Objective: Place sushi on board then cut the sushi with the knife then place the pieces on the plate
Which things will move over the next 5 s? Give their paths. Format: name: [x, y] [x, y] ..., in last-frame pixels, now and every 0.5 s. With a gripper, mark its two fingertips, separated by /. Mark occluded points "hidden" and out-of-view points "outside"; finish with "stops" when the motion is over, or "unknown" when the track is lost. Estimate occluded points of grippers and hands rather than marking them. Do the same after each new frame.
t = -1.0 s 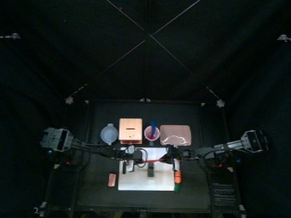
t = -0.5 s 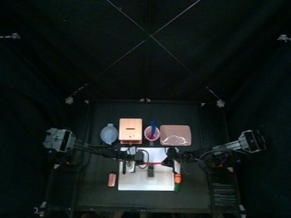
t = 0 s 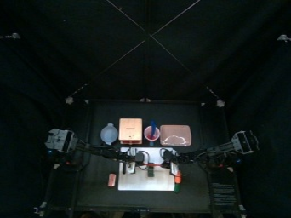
dark green sushi piece: [151, 165] [151, 165] [151, 164] [151, 163] [152, 159] stops

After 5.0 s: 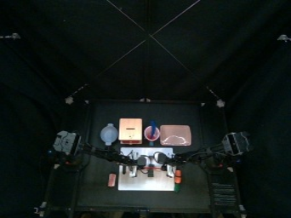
red knife: [152, 168] [153, 167] [153, 167] [153, 170] [153, 172] [153, 172] [153, 172] [152, 173] stops
left gripper: [143, 167]/[143, 169] [143, 166]/[143, 168] [143, 166]/[143, 168] [143, 169]/[143, 171] [143, 171]/[142, 173] [143, 171]/[142, 173] [143, 171]/[142, 174] [142, 172]/[142, 174] stops
right gripper: [161, 167]/[161, 170] [161, 166]/[161, 168] [162, 166]/[162, 169] [162, 169]/[162, 171] [162, 170]/[162, 173] [162, 171]/[162, 173] [162, 171]/[162, 173] [161, 172]/[161, 174] stops

